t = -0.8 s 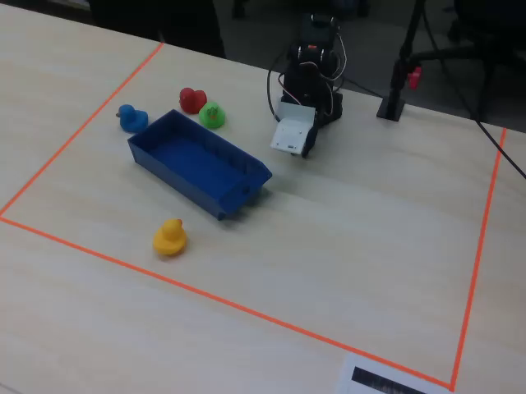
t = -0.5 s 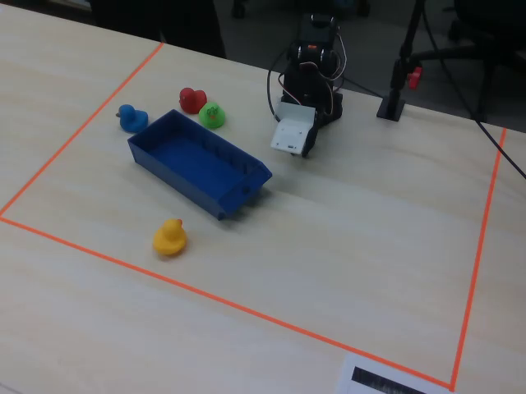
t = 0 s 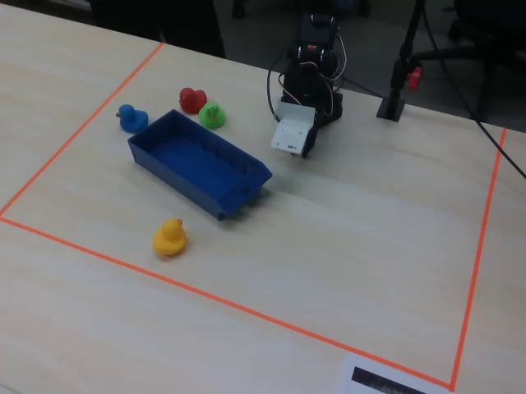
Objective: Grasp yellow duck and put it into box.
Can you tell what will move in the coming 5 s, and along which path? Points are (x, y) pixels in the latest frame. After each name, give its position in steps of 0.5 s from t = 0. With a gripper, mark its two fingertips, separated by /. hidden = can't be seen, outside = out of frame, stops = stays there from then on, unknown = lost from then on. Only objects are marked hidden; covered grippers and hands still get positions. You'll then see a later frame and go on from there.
gripper: (296, 156)/(300, 157) (296, 156)/(300, 157) (296, 156)/(301, 158) (296, 157)/(305, 159) (285, 140)/(285, 140) (256, 120)/(256, 120) (214, 191)/(214, 191) (174, 204)/(198, 219) (169, 223)/(196, 240) (160, 228)/(185, 246) (157, 240)/(176, 255)

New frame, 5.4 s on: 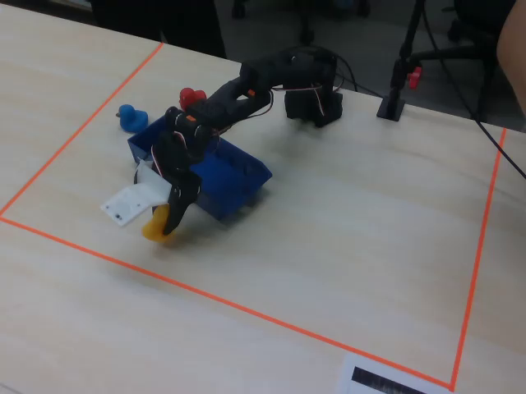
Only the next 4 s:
yellow rubber duck: (159, 225) (161, 144) (202, 147) (199, 156) stops
gripper: (157, 232)/(160, 235) (159, 151)/(161, 154) (204, 154)/(206, 156) (197, 152)/(202, 164) (183, 131)/(184, 134) (257, 132)/(257, 132) (295, 157)/(295, 157) stops

